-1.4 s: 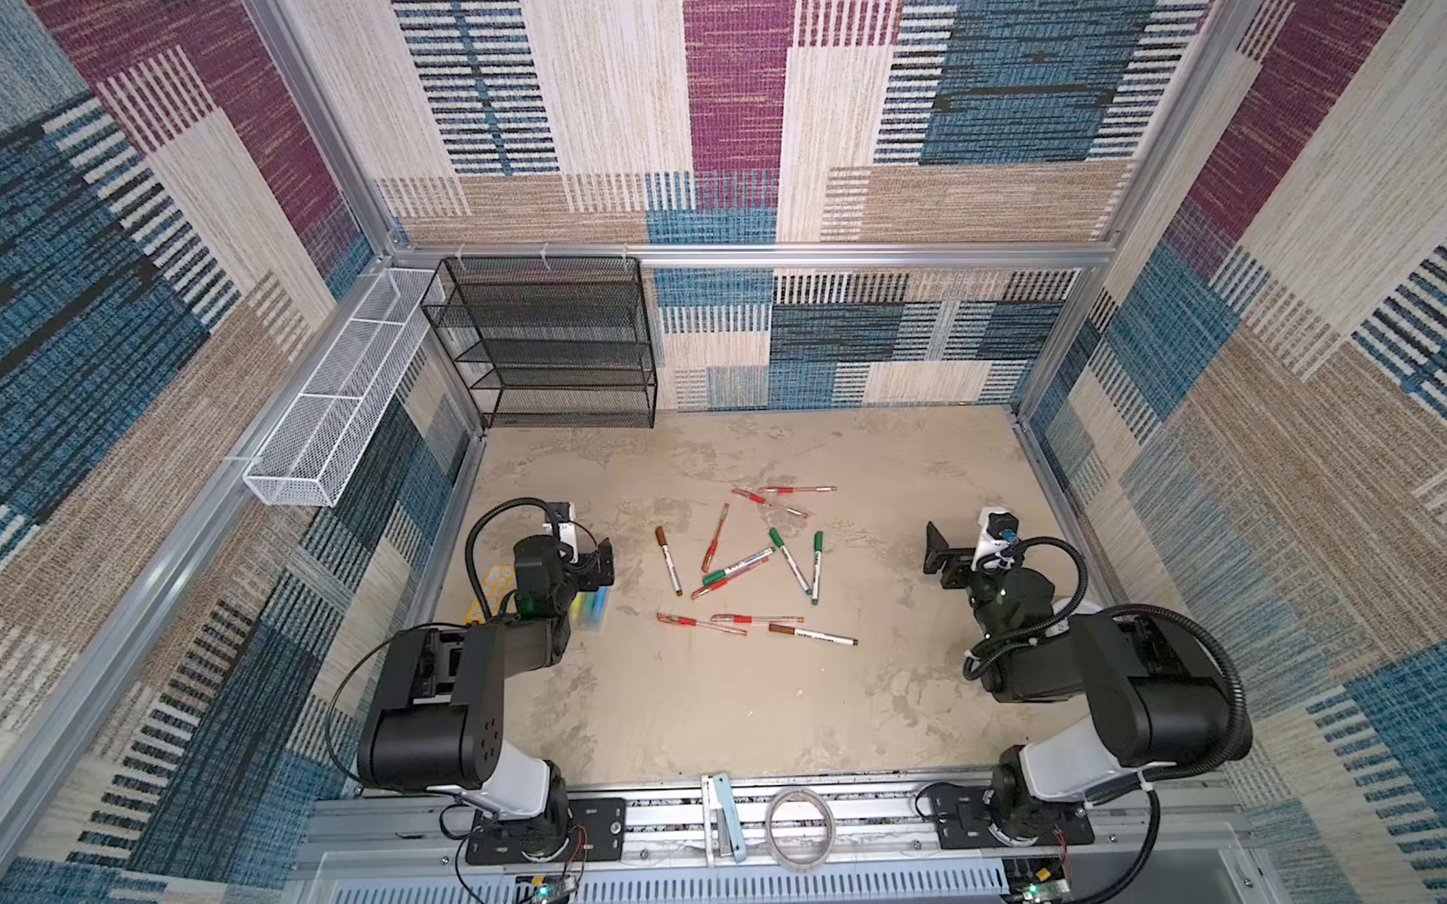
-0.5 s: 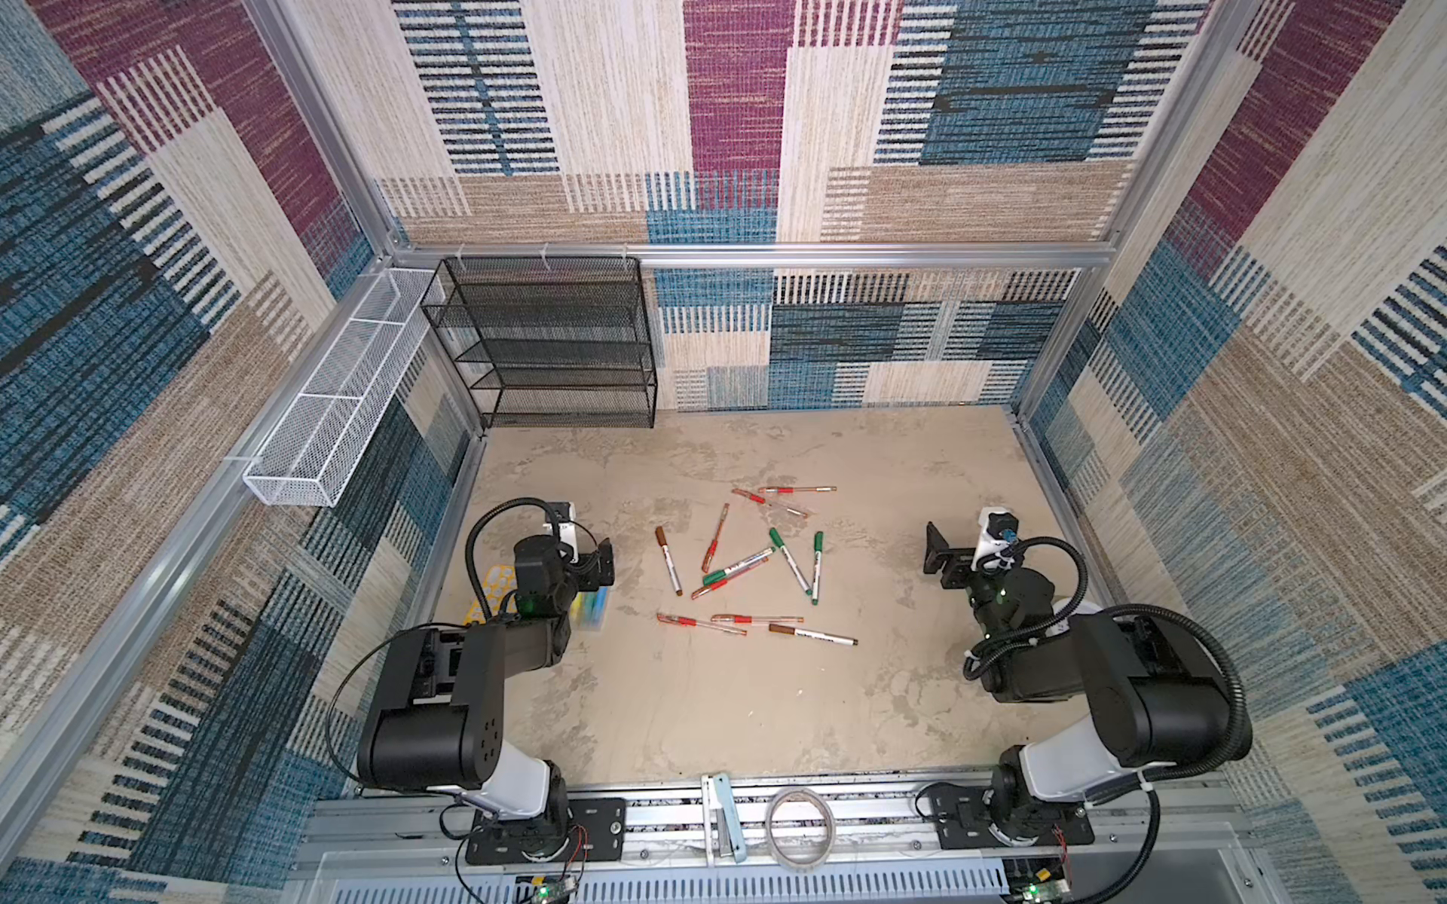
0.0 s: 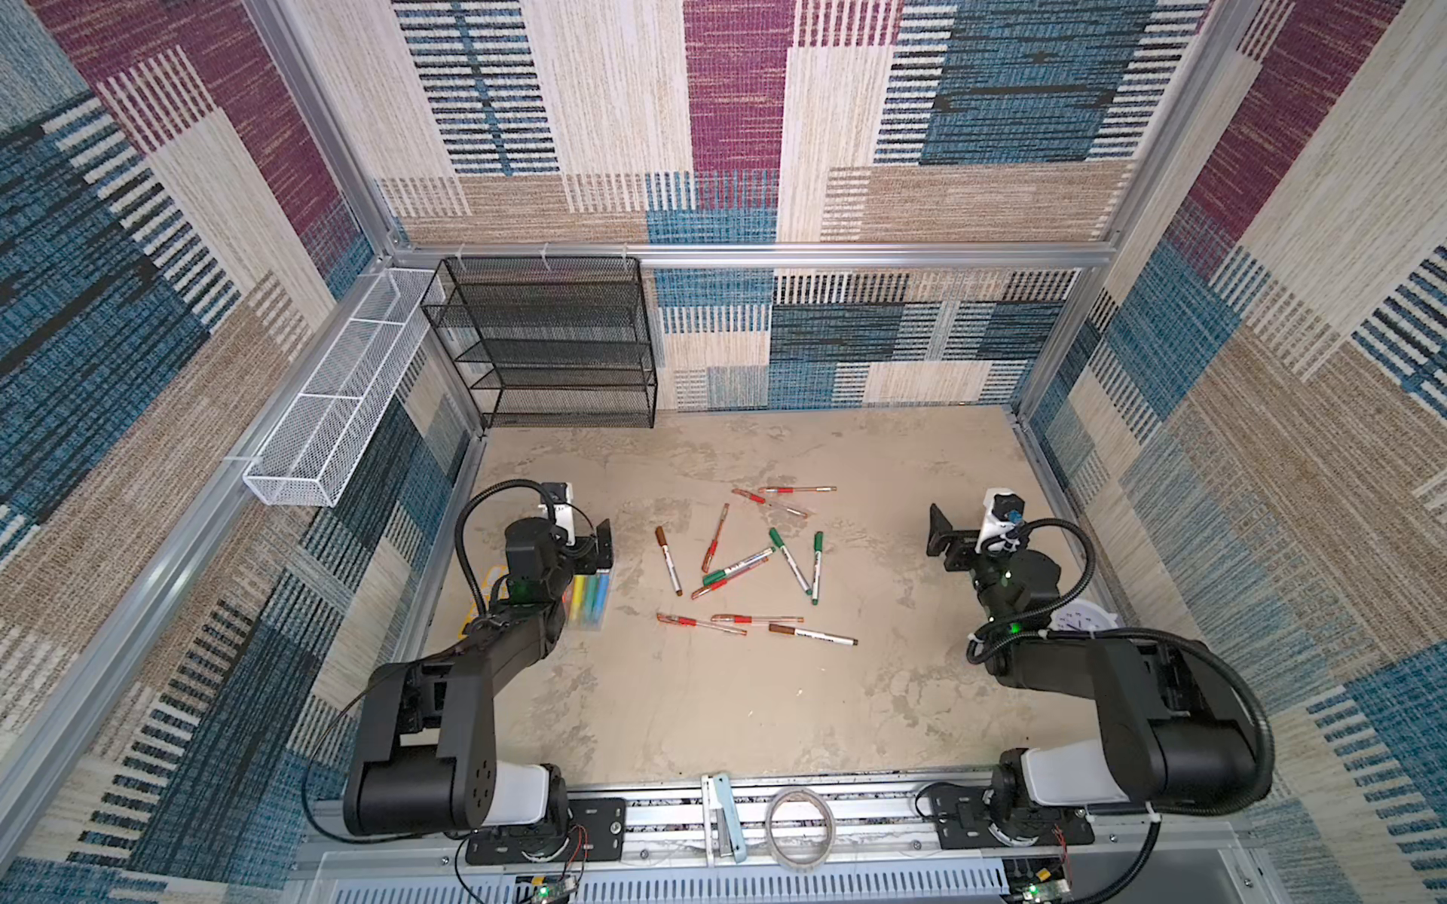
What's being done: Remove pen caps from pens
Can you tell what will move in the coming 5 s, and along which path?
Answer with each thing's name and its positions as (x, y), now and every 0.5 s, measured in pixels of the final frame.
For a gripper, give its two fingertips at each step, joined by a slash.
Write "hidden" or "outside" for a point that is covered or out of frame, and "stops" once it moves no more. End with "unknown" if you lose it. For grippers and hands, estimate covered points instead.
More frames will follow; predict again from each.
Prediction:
white marker body: (816, 574) (816, 574) (816, 574) (816, 574) (818, 574) (818, 566) (796, 534) (746, 511) (723, 521) (709, 528) (712, 539)
green marker cap: (818, 540) (818, 540) (818, 540) (818, 540) (818, 540) hidden hidden (739, 466) (717, 475) (701, 483) (687, 483)
robot's left gripper: (551, 522)/(607, 524) (538, 481)/(599, 488) (556, 526)/(611, 530) (556, 528)/(612, 531) (558, 527)/(613, 531) (563, 525)/(618, 530) (593, 522)/(638, 528) (673, 477)/(701, 484) (704, 481)/(721, 479) (706, 479)/(709, 478) (703, 482)/(706, 482)
robot's right gripper: (934, 509)/(990, 508) (919, 471)/(970, 468) (847, 521)/(881, 525) (815, 555)/(831, 557) (816, 567)/(831, 568) (821, 568)/(829, 569) (826, 553)/(831, 554) (746, 504)/(750, 503) (713, 518)/(716, 517) (701, 520)/(708, 517) (698, 520)/(699, 520)

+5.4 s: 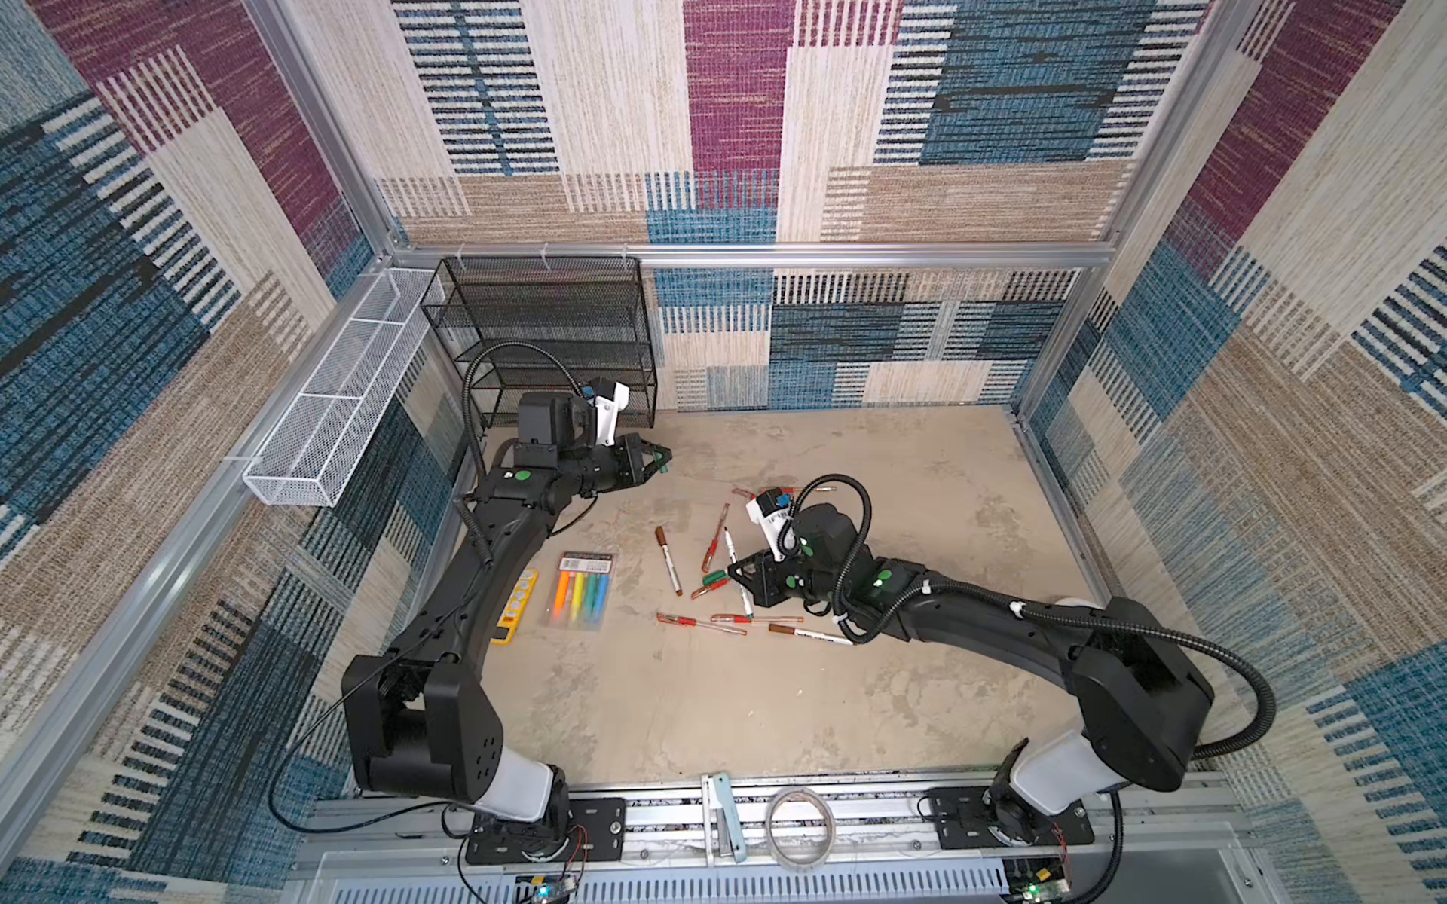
white marker body: (737, 572) (796, 554) (838, 553) (857, 561) (861, 561) (860, 547) (878, 510) (905, 486) (927, 487) stops
green marker cap: (651, 461) hidden hidden hidden (633, 502) stops
robot's left gripper: (665, 455)/(668, 454) (621, 493)/(626, 493) (627, 500)/(631, 500) (638, 499)/(642, 499) (633, 499)/(645, 499) (627, 483)/(651, 484) (606, 507)/(654, 514) (582, 513)/(635, 517) (574, 509)/(629, 513) (565, 508)/(620, 511) (561, 508)/(616, 510)
robot's right gripper: (729, 571)/(733, 570) (781, 550)/(785, 549) (829, 552)/(833, 552) (850, 558)/(854, 558) (855, 557)/(859, 557) (855, 550)/(860, 550) (868, 504)/(872, 504) (911, 481)/(916, 481) (929, 479)/(934, 479) (927, 497)/(931, 497) (924, 496)/(938, 496)

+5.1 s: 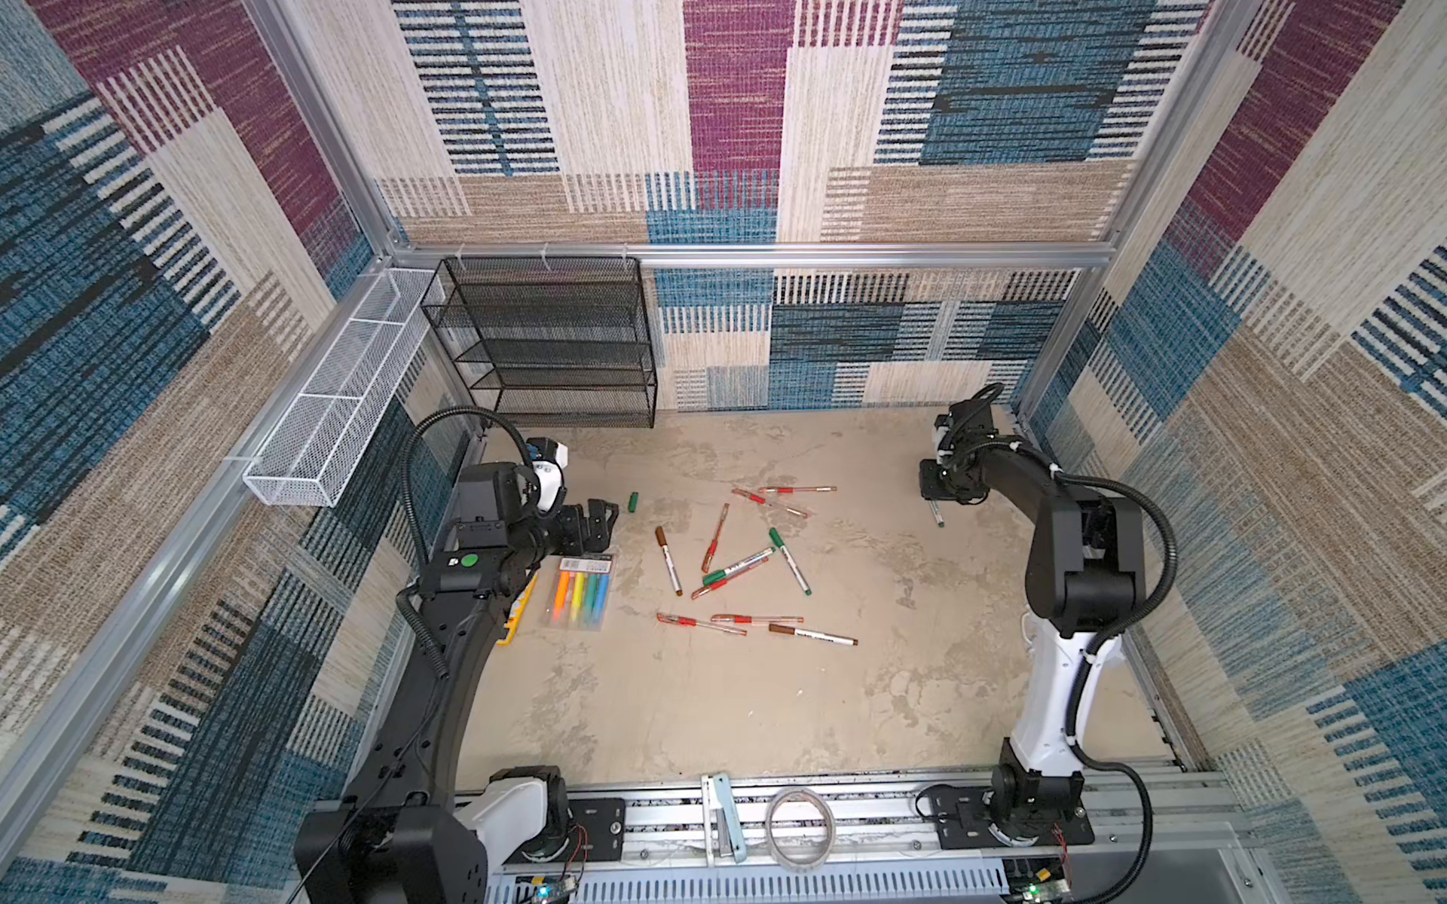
white marker body: (794, 567) (794, 567) (794, 567) (794, 567) (794, 566) (796, 558) (742, 540) (688, 543) (671, 548) (675, 560) (682, 573)
green marker cap: (775, 538) (775, 538) (775, 538) (775, 538) (776, 536) (783, 524) (727, 499) (672, 502) (657, 506) (645, 497) (632, 486)
robot's left gripper: (561, 508)/(616, 509) (562, 508)/(617, 510) (563, 508)/(617, 509) (563, 508)/(617, 508) (562, 505)/(617, 506) (572, 506)/(625, 507) (631, 511)/(660, 508) (651, 497)/(666, 493) (656, 494)/(660, 492) stops
robot's right gripper: (925, 490)/(942, 490) (904, 512)/(925, 515) (831, 552)/(850, 552) (786, 559)/(804, 557) (786, 570)/(798, 568) (797, 566)/(802, 565) (744, 535)/(748, 535) (684, 540)/(687, 540) (666, 545)/(669, 543) stops

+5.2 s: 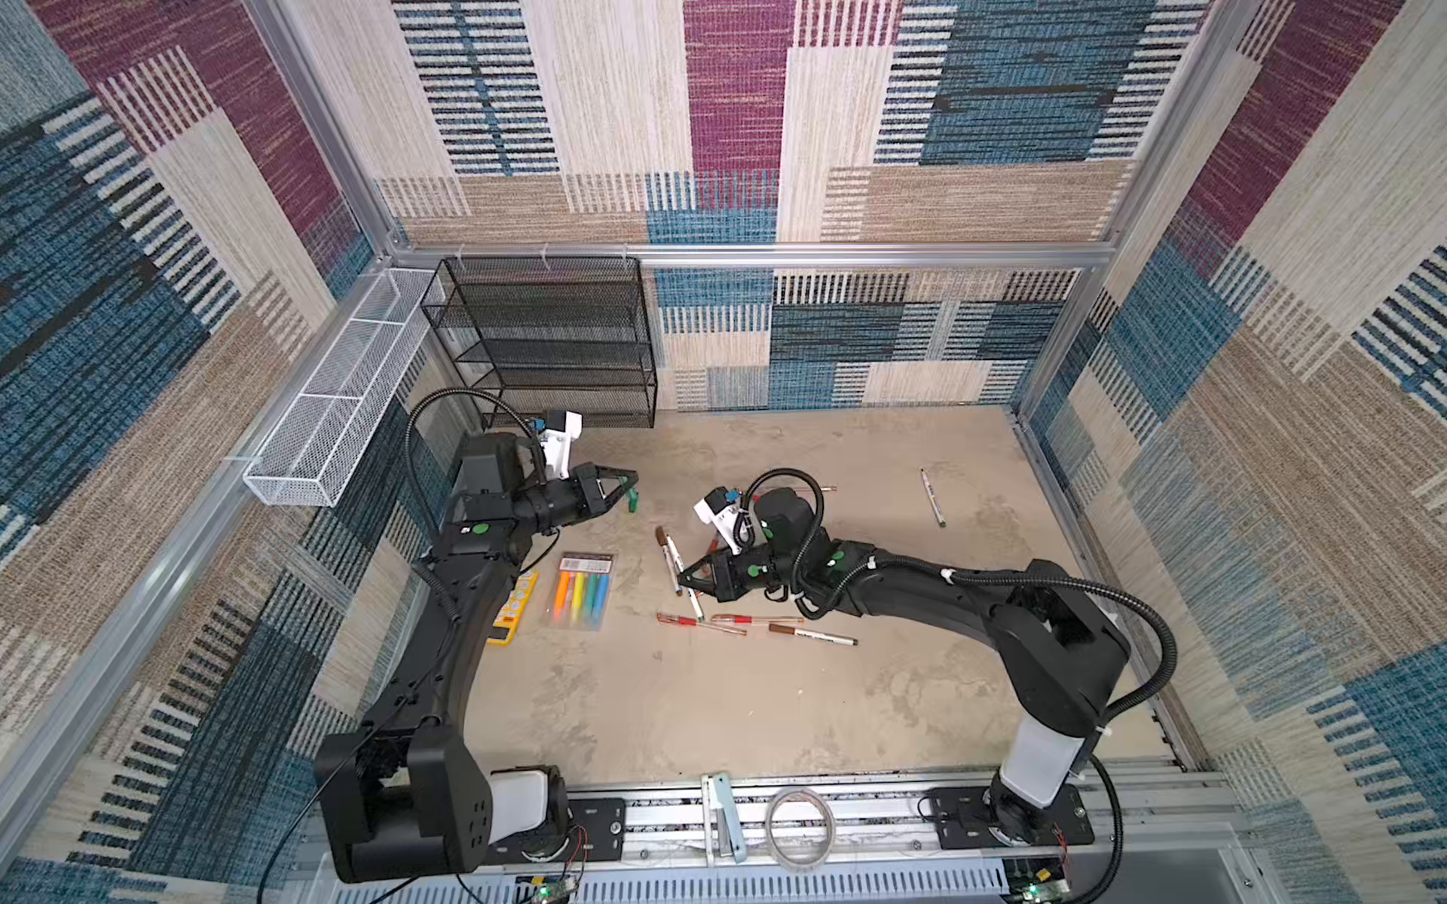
white marker body: (685, 579) (740, 556) (808, 550) (833, 545) (838, 543) (852, 529) (878, 505) (896, 492) stops
robot's left gripper: (633, 478)/(637, 477) (612, 463)/(618, 462) (625, 487)/(630, 487) (619, 495)/(624, 496) (611, 490)/(623, 493) (600, 475)/(621, 479) (584, 501)/(633, 511) (571, 513)/(626, 519) stops
robot's right gripper: (678, 578)/(680, 577) (730, 557)/(733, 556) (807, 549)/(810, 548) (829, 546)/(833, 546) (831, 544)/(835, 544) (842, 533)/(846, 532) (868, 504)/(872, 504) (896, 488)/(899, 488) (902, 489)/(906, 489) (899, 493)/(909, 493) (900, 478)/(916, 478)

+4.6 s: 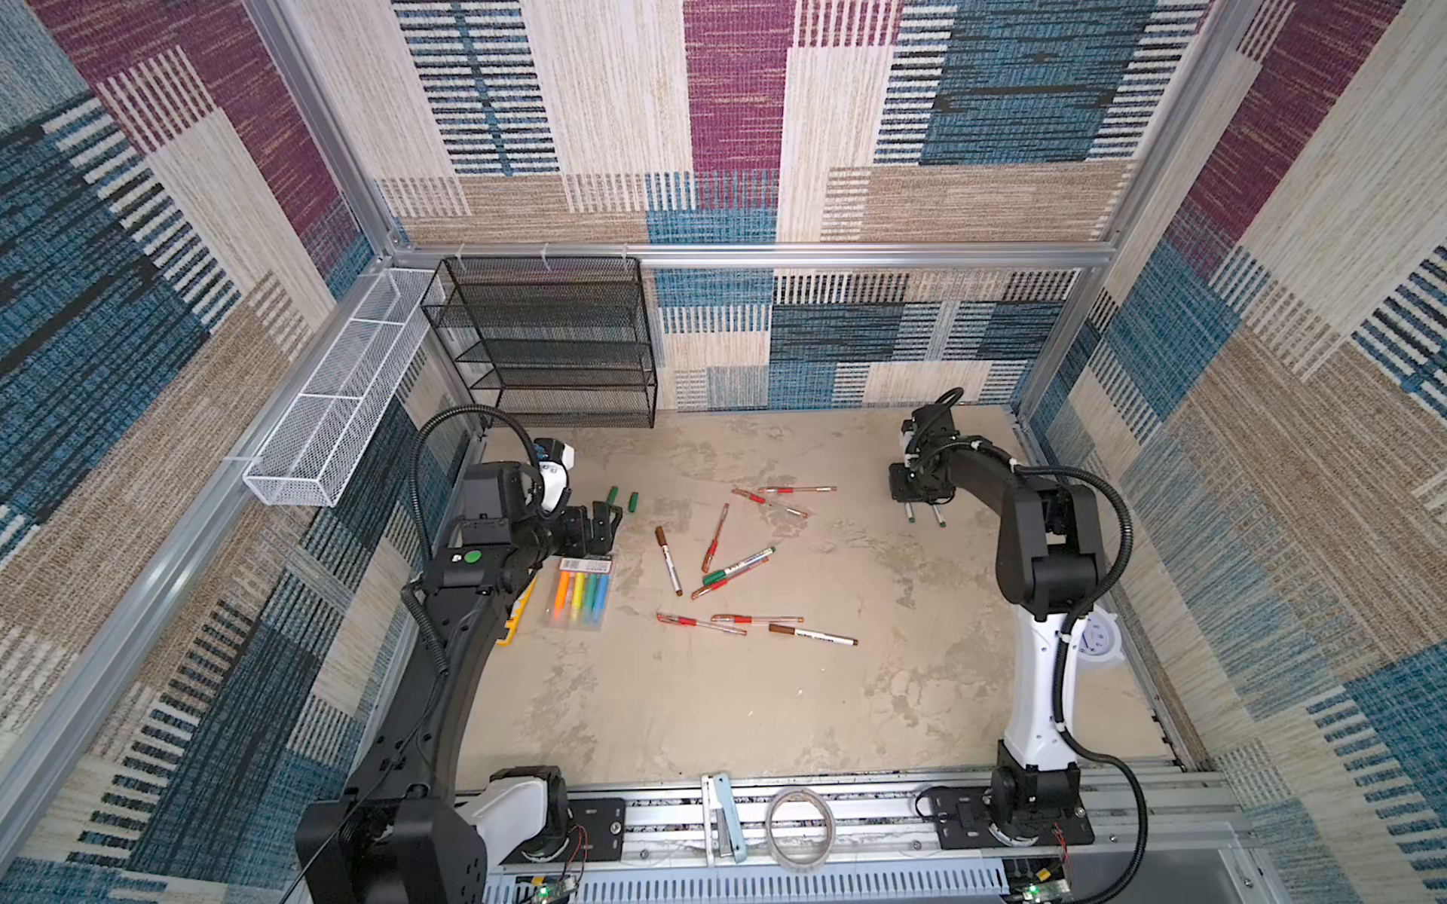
green marker cap: (715, 576) (715, 576) (715, 576) (715, 576) (715, 576) (717, 582) (721, 590) (721, 585) (720, 571) (727, 549) (731, 530)
robot's right gripper: (899, 492)/(909, 492) (902, 474)/(918, 475) (865, 488)/(886, 488) (773, 514)/(793, 508) (726, 549)/(744, 532) (724, 566)/(740, 547) (722, 574)/(737, 554) (735, 582)/(750, 558) (743, 573)/(752, 559) (753, 565)/(755, 561) (763, 534)/(766, 530)

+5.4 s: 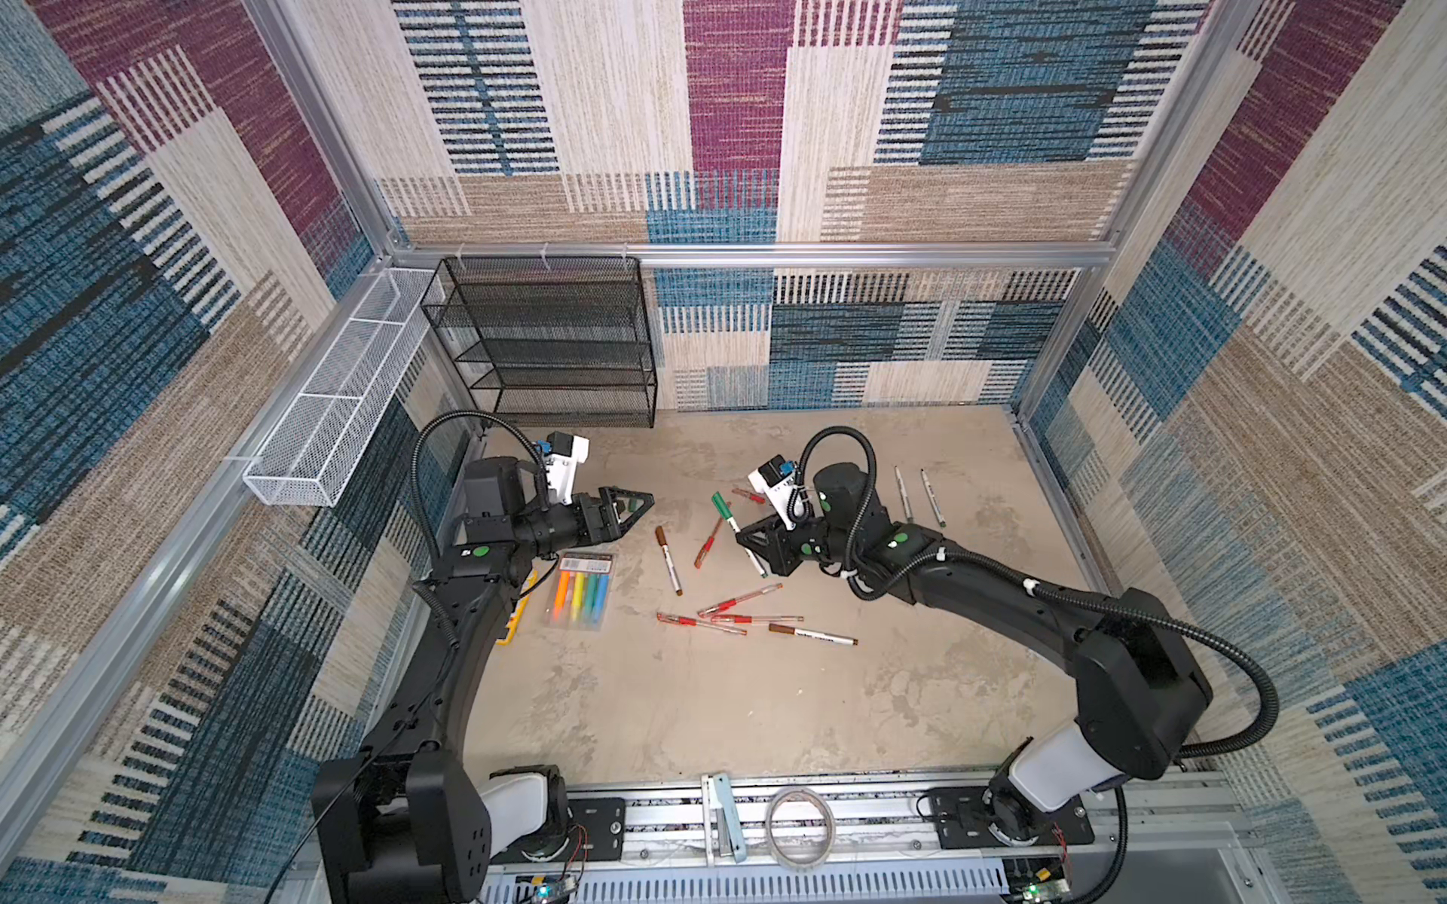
white marker body: (746, 545) (702, 550) (687, 552) (688, 554) (690, 558) (692, 565) (742, 572) (812, 554) (839, 549) (844, 543) (857, 520)
green marker cap: (719, 504) (683, 507) (666, 509) (666, 514) (669, 518) (667, 522) (613, 472) hidden (589, 490) stops
robot's left gripper: (623, 505)/(652, 499) (669, 503)/(686, 498) (681, 499)/(682, 499) (678, 501)/(681, 500) (672, 506)/(679, 504) (667, 508)/(670, 507) (614, 458)/(619, 457) (597, 472)/(603, 472) (594, 482)/(599, 483) (590, 486)/(604, 489) (585, 462)/(608, 466)
robot's right gripper: (738, 538)/(741, 535) (693, 542)/(696, 539) (679, 546)/(682, 544) (671, 553)/(672, 552) (674, 557)/(676, 555) (679, 567)/(682, 564) (729, 580)/(732, 579) (799, 559)/(803, 558) (827, 559)/(831, 558) (829, 556)/(833, 555) (850, 517)/(854, 516)

